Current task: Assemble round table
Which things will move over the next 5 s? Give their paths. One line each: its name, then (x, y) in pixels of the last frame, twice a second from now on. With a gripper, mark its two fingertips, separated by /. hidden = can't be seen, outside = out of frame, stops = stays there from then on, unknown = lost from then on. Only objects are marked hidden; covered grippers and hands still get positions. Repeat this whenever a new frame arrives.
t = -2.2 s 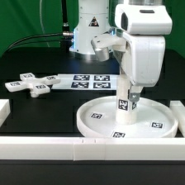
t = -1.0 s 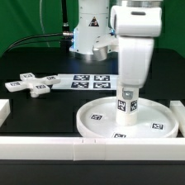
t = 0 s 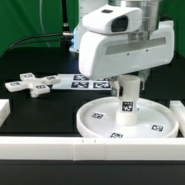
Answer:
gripper: (120, 95)/(136, 91) (117, 94)/(138, 92) (117, 93)/(139, 93) (109, 85)/(143, 83) (106, 82)/(140, 80) (86, 82)/(118, 78) (72, 81)/(104, 77) (42, 79)/(70, 75) (40, 80)/(68, 75) (29, 78)/(55, 72) (30, 79)/(48, 71)

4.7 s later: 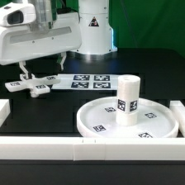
white cross-shaped table base: (33, 84) (33, 84) (33, 84) (33, 84) (33, 84) (33, 84) (34, 83) (35, 82) (43, 67) (66, 55) (90, 55)
gripper: (29, 78)/(55, 72) (28, 79)/(41, 71) (27, 80)/(38, 71) (28, 82)/(38, 73) (28, 85)/(38, 75) (28, 87)/(38, 77) (29, 88)/(38, 80) (30, 87)/(37, 80) (37, 73)/(46, 66) (61, 54)/(71, 47) (85, 57)/(95, 50)

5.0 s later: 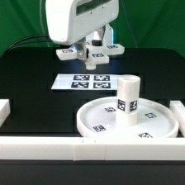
white cross-shaped table base: (90, 55) (92, 56) (128, 56) (129, 56) (128, 57) (127, 61) (128, 64) (129, 69) (126, 74) stops
gripper: (85, 57)/(95, 50) (86, 58)/(97, 51) (123, 59)/(132, 51) (123, 58)/(131, 50) (125, 60)/(133, 50) (122, 65)/(130, 57) (124, 66)/(131, 58) (125, 72)/(132, 64) (123, 77)/(129, 68) stops

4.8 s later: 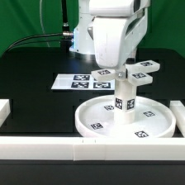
white cross-shaped table base: (126, 74) (126, 73) (128, 73) (130, 73) stops
gripper: (123, 78)/(129, 68) (120, 78)/(131, 69) (118, 76)/(137, 71) (118, 75)/(141, 73) (118, 74)/(141, 75) (120, 73)/(138, 75) (124, 71)/(133, 75) (125, 66)/(136, 72) (129, 52)/(144, 57) (123, 58)/(156, 57) (122, 62)/(158, 57)

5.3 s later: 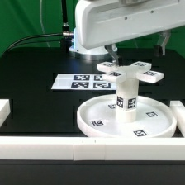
white cross-shaped table base: (130, 73) (130, 73) (130, 73) (130, 73) (130, 73) (130, 73) (130, 73) (129, 73) (126, 74) (125, 75) (127, 74)
gripper: (123, 65)/(156, 56) (128, 66)/(152, 55) (135, 67)/(142, 55) (137, 68)/(133, 57) (137, 71)/(127, 60) (133, 75)/(123, 64) (133, 79)/(123, 67) (130, 78)/(124, 69) (127, 78)/(126, 69) (118, 77)/(131, 70) (117, 76)/(137, 71)

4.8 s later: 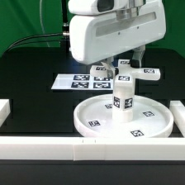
white round tabletop: (124, 120) (127, 120) stops
white cylindrical table leg: (123, 98) (127, 98) stops
white cross-shaped table base: (125, 74) (129, 74) stops
gripper: (116, 77)/(133, 70) (117, 76)/(140, 72) (117, 75)/(140, 73) (118, 73)/(139, 74) (122, 73)/(137, 75) (124, 72)/(134, 76) (130, 70)/(128, 75) (134, 65)/(130, 71) (136, 56)/(133, 61) (130, 58)/(149, 58) (124, 60)/(154, 56)

